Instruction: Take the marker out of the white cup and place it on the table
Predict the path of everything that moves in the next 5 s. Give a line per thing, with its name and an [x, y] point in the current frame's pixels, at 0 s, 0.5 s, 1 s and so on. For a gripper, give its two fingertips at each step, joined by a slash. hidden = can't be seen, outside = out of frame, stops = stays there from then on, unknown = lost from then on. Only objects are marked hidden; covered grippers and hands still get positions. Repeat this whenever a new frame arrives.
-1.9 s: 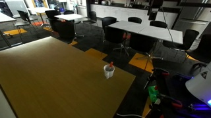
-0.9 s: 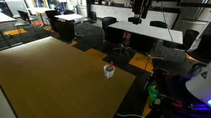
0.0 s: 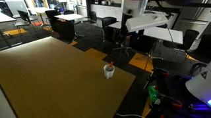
gripper: [133, 43]/[118, 46] [131, 48]/[117, 51] [131, 48]/[117, 50] [126, 54]/[112, 53] [124, 58]/[112, 55] [122, 59]/[111, 56] [122, 61]/[112, 59] [123, 62]/[114, 59] [120, 60]/[111, 58] [118, 62]/[109, 60] [118, 64]/[109, 62]

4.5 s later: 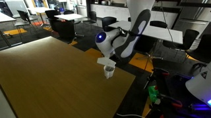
marker with red cap: [110, 68] [110, 68] [110, 68] [110, 68] [110, 68] [110, 68] [110, 67] [109, 65] [103, 66] [98, 67] [93, 73]
gripper: [118, 62]/[109, 59] [118, 64]/[109, 62] [115, 65]/[110, 64] [114, 65]/[110, 64] [113, 64]/[111, 63] [112, 64]/[110, 63] [112, 62]/[109, 61] [113, 57]/[111, 56] [109, 55]/[106, 54] [101, 59]/[99, 59] [96, 66]/[93, 66]

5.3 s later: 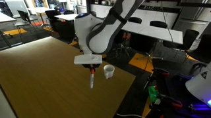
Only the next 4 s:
marker with red cap: [92, 78] [92, 78] [87, 80] [86, 85] [89, 89] [93, 91] [96, 92] [100, 92] [102, 93]
gripper: [94, 71]/[91, 71] [94, 71]/[91, 72] [89, 73]/[86, 73] [88, 77]/[85, 78] [92, 82]/[89, 82] [94, 84]/[91, 85] [94, 81]/[86, 83] [87, 72]/[76, 74] [86, 69]/[74, 70]

